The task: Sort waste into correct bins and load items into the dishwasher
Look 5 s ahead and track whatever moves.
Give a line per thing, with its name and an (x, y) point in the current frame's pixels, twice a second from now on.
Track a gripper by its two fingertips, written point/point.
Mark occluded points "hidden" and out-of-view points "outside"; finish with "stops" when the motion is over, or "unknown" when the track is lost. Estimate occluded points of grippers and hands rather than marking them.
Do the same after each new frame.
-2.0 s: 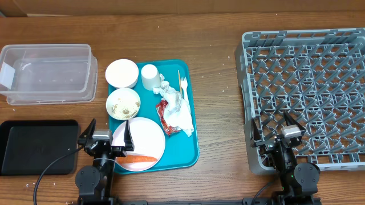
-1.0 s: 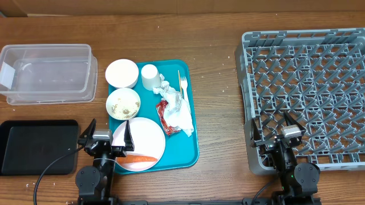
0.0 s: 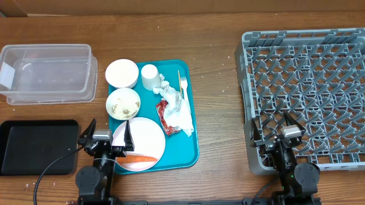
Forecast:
orange carrot: (137, 159) (137, 159) (137, 159) (137, 159) (137, 159) (137, 159) (137, 159) (137, 159) (137, 156) (137, 153) (133, 148)
robot's left gripper: (96, 120)/(127, 121) (140, 126)/(156, 138) (133, 132)/(154, 139) (139, 141)/(160, 133) (124, 165)/(144, 140) (133, 167)/(143, 138) (135, 171)/(144, 143) (133, 166)/(142, 139) (134, 164)/(142, 138) (136, 158)/(139, 146) (135, 154)/(137, 148)

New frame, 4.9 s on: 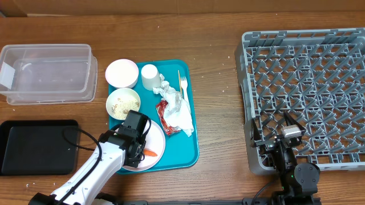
orange carrot: (137, 150) (117, 140) (95, 142) (72, 151) (50, 160) (45, 162) stops
white bowl: (123, 104) (123, 104) (123, 104) (123, 104) (123, 104) (123, 104) (123, 104) (123, 104) (123, 105) (113, 104) (75, 113)
rice and peanut scraps: (125, 108) (125, 108) (125, 108) (125, 108) (125, 108) (125, 108) (125, 108) (125, 108) (125, 109) (115, 107) (76, 116)
robot's left gripper: (135, 154)/(137, 147) (131, 148)/(133, 142) (47, 128)/(47, 122) (30, 165)/(30, 138) (36, 127)/(44, 96) (117, 100)/(144, 88) (128, 100)/(147, 98) (134, 105)/(147, 104) (140, 106)/(140, 106) (137, 99)/(137, 99) (79, 99)/(79, 99)

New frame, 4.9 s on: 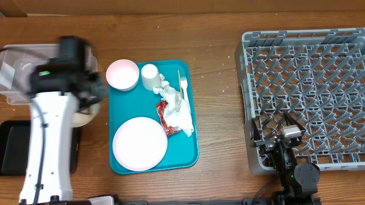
white bowl: (82, 109) (50, 132) (44, 130) (41, 128) (40, 126) (38, 125) (46, 112) (87, 102) (117, 102) (126, 104) (126, 104)
rice and peanut scraps: (83, 111) (49, 137) (49, 144) (50, 149) stops
robot's left gripper: (99, 97)/(99, 96) (49, 116)/(49, 116) (43, 117)/(43, 117) (28, 123)/(27, 123) (26, 120)/(26, 120) (22, 122)/(22, 121) (28, 111)/(28, 111) (73, 87)/(73, 87) (137, 94)/(137, 94) (137, 96)/(141, 95) (131, 92)/(138, 90)

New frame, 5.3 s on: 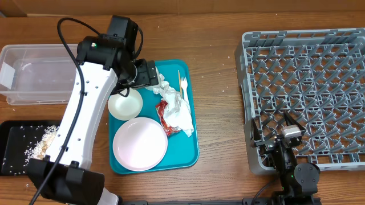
small crumpled white napkin: (167, 93) (167, 93) (167, 93) (145, 79) (114, 61) (54, 61) (61, 86) stops
robot's left gripper: (125, 87)/(153, 80) (158, 95)/(186, 90) (167, 102)/(187, 99) (172, 100)/(172, 100) (145, 65)/(145, 65) (48, 57)/(53, 52) (53, 62)/(76, 39) (152, 95)/(181, 93) (157, 102)/(183, 98) (161, 100)/(180, 97) (166, 100)/(171, 99)

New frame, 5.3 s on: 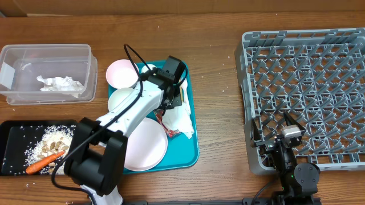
large crumpled white napkin: (177, 118) (140, 71) (52, 71) (47, 75) (43, 79) stops
red snack wrapper: (167, 121) (163, 116) (163, 116) (163, 116) (163, 116) (163, 116) (163, 116) (162, 115) (161, 115) (91, 50) (79, 62)
robot's left gripper: (167, 103)/(167, 103) (126, 61)/(126, 61) (34, 67)/(38, 61) (50, 55)/(62, 30) (156, 99)/(185, 102) (161, 107)/(175, 125) (171, 107)/(181, 126) (167, 116)/(176, 133) (172, 115)/(172, 115) (164, 53)/(164, 53) (62, 42)/(65, 41)

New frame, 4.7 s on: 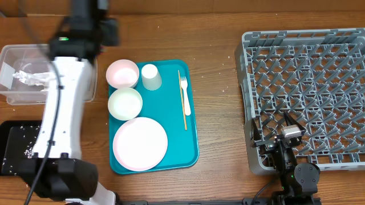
red snack wrapper: (91, 50) (71, 69) (73, 70) (70, 68) stops
robot's left gripper: (102, 28)/(102, 28) (37, 52)/(64, 39) (84, 40)/(104, 30) (152, 71)/(179, 73) (120, 95)/(151, 85) (104, 104)/(132, 87) (62, 121)/(85, 95) (62, 114)/(83, 88) stops

